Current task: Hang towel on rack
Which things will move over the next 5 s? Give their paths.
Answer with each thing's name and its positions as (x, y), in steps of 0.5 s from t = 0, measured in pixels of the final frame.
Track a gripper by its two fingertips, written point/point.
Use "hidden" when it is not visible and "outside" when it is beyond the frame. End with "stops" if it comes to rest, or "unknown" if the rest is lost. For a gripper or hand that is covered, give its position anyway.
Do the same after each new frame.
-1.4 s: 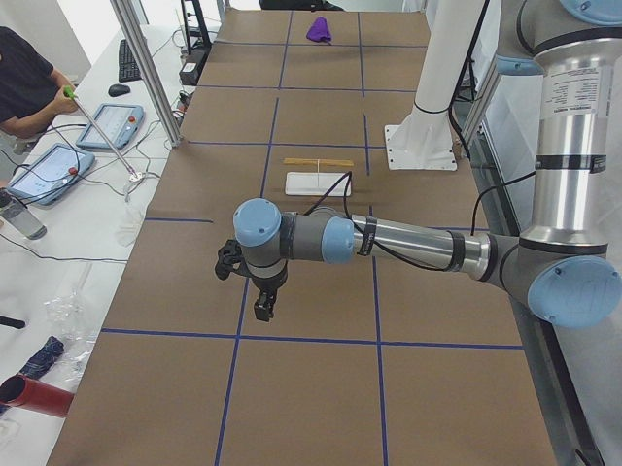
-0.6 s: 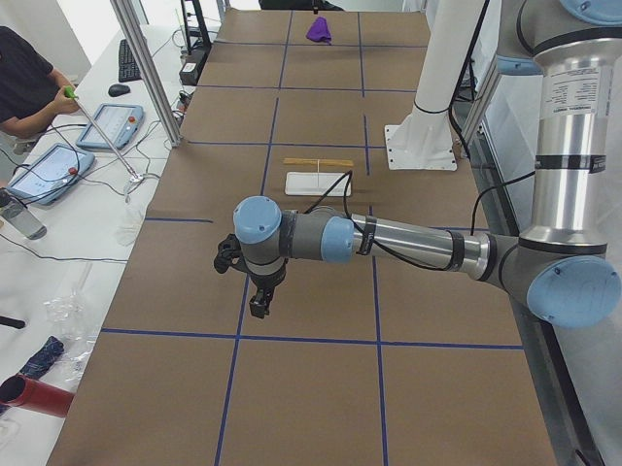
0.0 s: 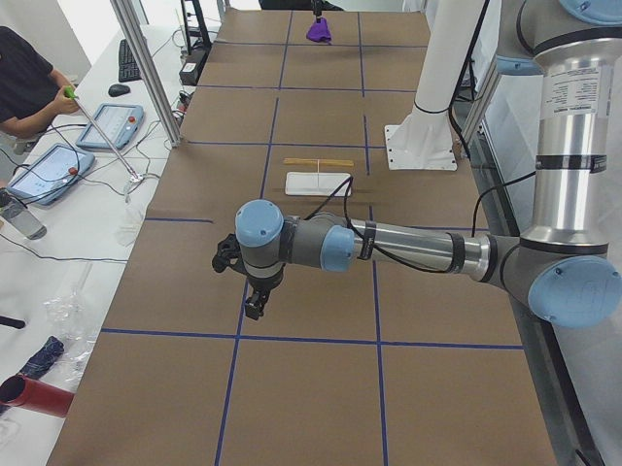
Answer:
purple towel: (319, 31) (319, 31) (319, 31) (319, 31) (319, 31) (317, 35) (314, 43) (311, 51) (304, 59) stops
robot's left gripper: (260, 313)/(276, 282) (260, 319)/(277, 288) (258, 319)/(275, 289) (258, 319)/(275, 289) (258, 318)/(275, 288) (258, 314)/(275, 283) (250, 291)/(267, 262) (256, 231)/(269, 204) (275, 162)/(274, 134) (292, 124)/(283, 100) (308, 109)/(294, 89)
robot's right gripper: (320, 25)/(317, 17) (322, 32)/(318, 24) (323, 41)/(320, 33) (325, 43)/(323, 36) (325, 43)/(324, 40) (321, 40)/(321, 40) (313, 21)/(313, 21) (309, 13)/(309, 13) (304, 17)/(304, 17) stops

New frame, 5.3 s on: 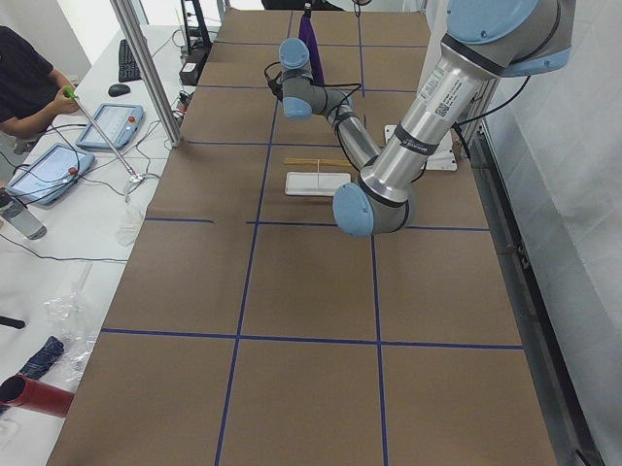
purple towel: (309, 58) (310, 58) (311, 58) (312, 58) (313, 58) (315, 94) (315, 125) (311, 138) (308, 148) (305, 157) (302, 167)
robot's left gripper: (311, 100)/(297, 81) (316, 93)/(300, 74) (318, 88)/(302, 70) (319, 84)/(309, 71) (314, 75)/(313, 75) (312, 74)/(312, 74) (308, 87)/(308, 87) (300, 118)/(300, 117) (303, 159)/(303, 159) (303, 178)/(303, 177) (303, 192)/(300, 187)
robot's right gripper: (309, 18)/(309, 18) (310, 18)/(310, 18) (311, 17)/(311, 17) (312, 16)/(312, 16) (313, 16)/(313, 16) (313, 15)/(314, 18) (303, 12)/(308, 15) (288, 19)/(295, 17) (285, 25)/(290, 19) stops

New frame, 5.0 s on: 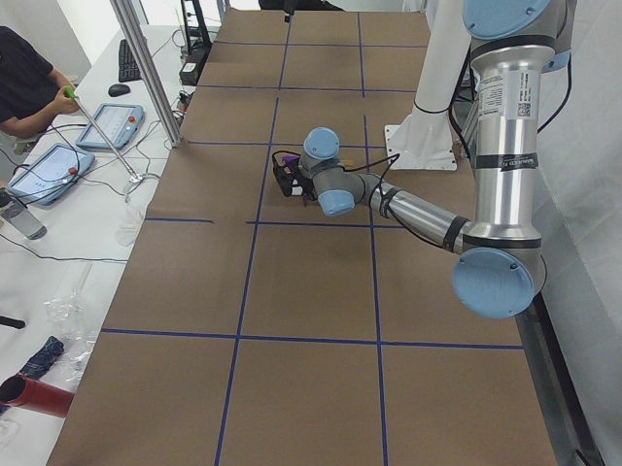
robot's left gripper: (303, 192)/(300, 187) (298, 214)/(291, 189) (262, 267)/(270, 240) (233, 330)/(251, 301) (268, 349)/(282, 314) (277, 351)/(290, 315) (277, 350)/(290, 315) (269, 345)/(284, 311) (270, 344)/(281, 309) (272, 345)/(281, 309) (277, 341)/(286, 306)
robot's right gripper: (289, 24)/(293, 17) (287, 22)/(291, 15) (293, 18)/(294, 9) (307, 12)/(305, 3) (312, 11)/(309, 3) (313, 11)/(310, 4) (313, 11)/(310, 3) (311, 11)/(308, 3) (311, 12)/(308, 4) (314, 15)/(311, 7) (312, 17)/(311, 9)

